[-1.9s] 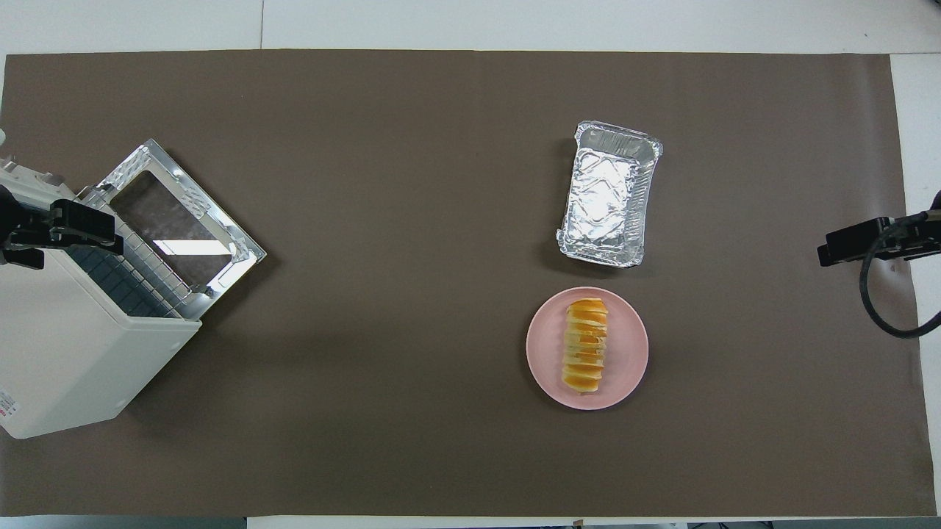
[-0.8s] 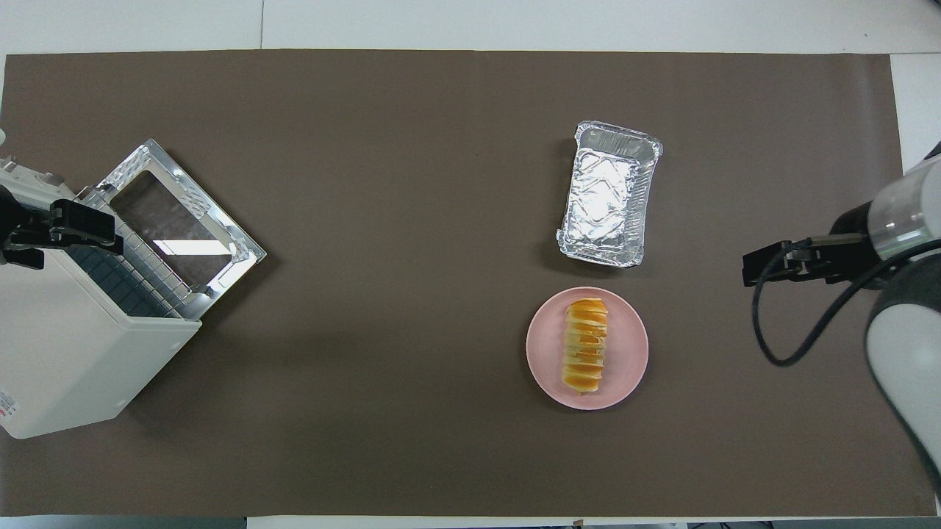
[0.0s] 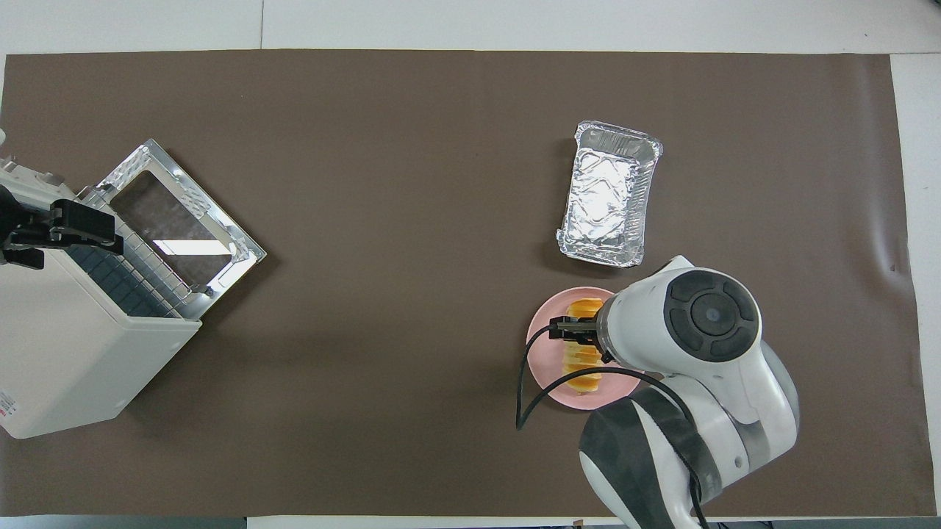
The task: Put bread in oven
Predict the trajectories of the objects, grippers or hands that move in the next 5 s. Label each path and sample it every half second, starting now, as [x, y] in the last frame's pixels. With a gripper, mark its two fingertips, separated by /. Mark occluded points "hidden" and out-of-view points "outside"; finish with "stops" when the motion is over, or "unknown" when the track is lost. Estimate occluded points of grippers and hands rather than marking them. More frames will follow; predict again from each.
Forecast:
sliced golden bread loaf: [585, 345] [585, 345] [585, 345] [584, 344] [588, 312] [625, 237] [615, 195] [602, 189] [594, 194] stops
robot's right gripper: [629, 337]/[568, 332] [618, 337]/[564, 328] [610, 338]/[560, 328] [590, 335]/[571, 331] [591, 310]/[583, 309] [632, 223]/[625, 222] [624, 188]/[617, 187] [608, 180]/[602, 179] [613, 190]/[591, 185] [651, 186]/[598, 175] [675, 187]/[623, 180]

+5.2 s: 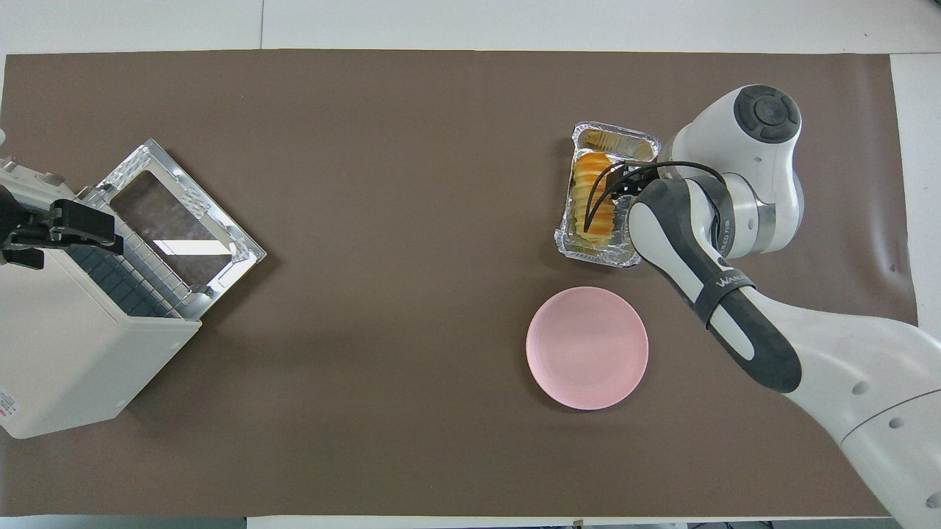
sliced golden bread loaf: [594, 197] [594, 198] [588, 196] [546, 190] [421, 225] [374, 241] [376, 244] stops
aluminium foil tray: [607, 194] [606, 195] [599, 193] [555, 184] [421, 220] [374, 239] [379, 242] stops
robot's right gripper: [666, 199]/[617, 193] [644, 201]/[629, 199] [636, 199]/[636, 198] [605, 180]/[604, 180] [465, 226]/[464, 226] [416, 241]/[415, 241] [423, 243]/[423, 243] [440, 241]/[402, 238] [581, 182]/[524, 168] [751, 177]/[685, 176] [843, 231]/[767, 237]

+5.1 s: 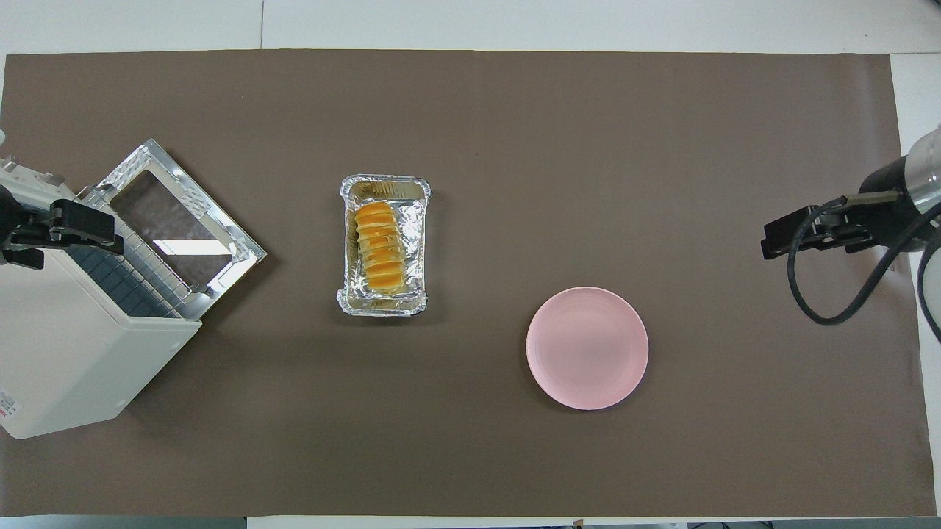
sliced golden bread loaf: [379, 247] [379, 247] [379, 247] hidden hidden hidden hidden hidden [275, 206] [237, 199] [157, 234]
aluminium foil tray: [384, 245] [384, 245] [384, 245] [384, 245] [384, 245] [384, 245] [383, 246] [377, 247] [298, 217] [234, 202] [154, 234]
robot's left gripper: [113, 245]/[37, 259] [153, 215]/[78, 228] [334, 202]/[266, 210] [424, 231]/[367, 233] [454, 261]/[401, 263] [444, 258]/[409, 263] [437, 261]/[414, 264] [422, 261]/[421, 262] [348, 202]/[347, 202] [240, 180]/[238, 181] [177, 207]/[176, 207]
robot's right gripper: [846, 244]/[769, 249] [852, 249]/[776, 257] [863, 247]/[787, 255] [884, 252]/[804, 259] stops

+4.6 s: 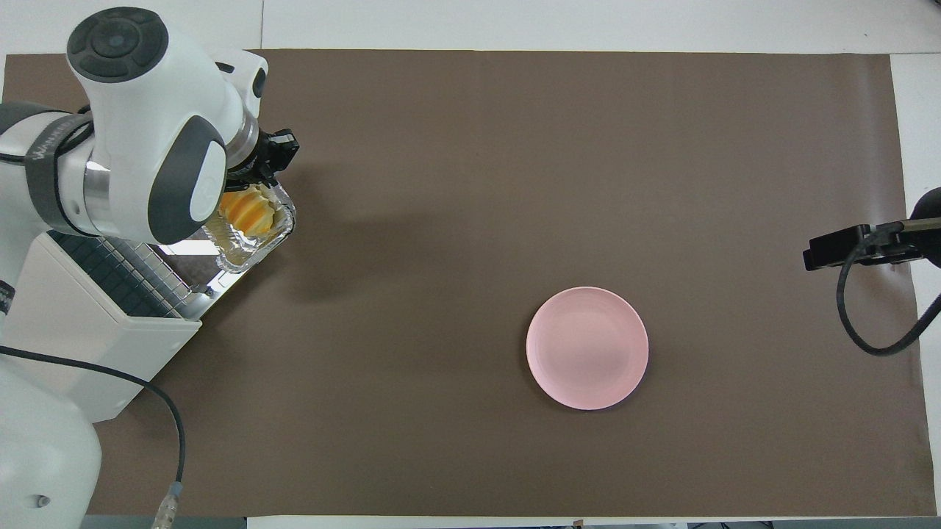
sliced golden bread loaf: [231, 198] [147, 239] [114, 264] [105, 272] stops
aluminium foil tray: [228, 201] [144, 239] [113, 256] [104, 257] stops
robot's left gripper: [230, 182]/[229, 182] [172, 211]/[171, 212] [143, 241]/[143, 241] [135, 249]/[131, 252] [155, 217]/[109, 250] [130, 182]/[71, 218] [97, 248]/[19, 265] [91, 248]/[11, 263] [107, 245]/[30, 258] [119, 255]/[44, 267] [108, 241]/[30, 254]

